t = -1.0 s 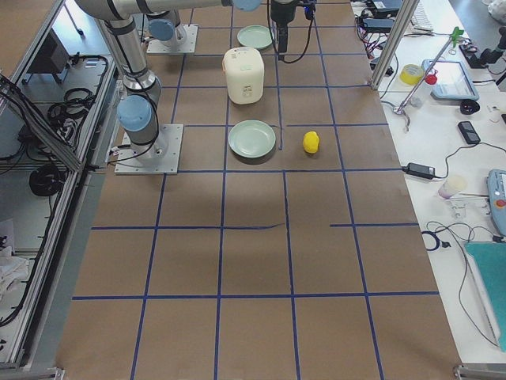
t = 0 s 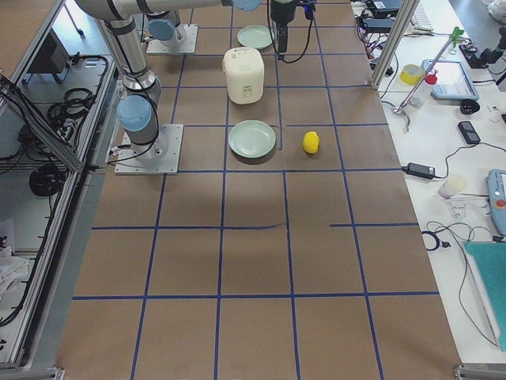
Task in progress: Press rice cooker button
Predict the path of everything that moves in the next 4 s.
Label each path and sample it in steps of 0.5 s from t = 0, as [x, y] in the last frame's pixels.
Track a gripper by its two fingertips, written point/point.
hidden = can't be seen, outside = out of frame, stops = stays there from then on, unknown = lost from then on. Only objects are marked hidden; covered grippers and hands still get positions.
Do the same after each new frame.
cream rice cooker: [244, 75] [244, 75] [244, 75] [244, 75] [244, 75] [244, 75] [244, 75] [243, 70] [243, 62]
black robot gripper: [281, 60]/[282, 60] [275, 58]/[277, 58] [269, 58]/[270, 58] [261, 62]/[262, 62] [253, 66]/[255, 66] [248, 68]/[250, 68] [252, 66]/[253, 66] [263, 63]/[264, 63] [279, 58]/[281, 58]

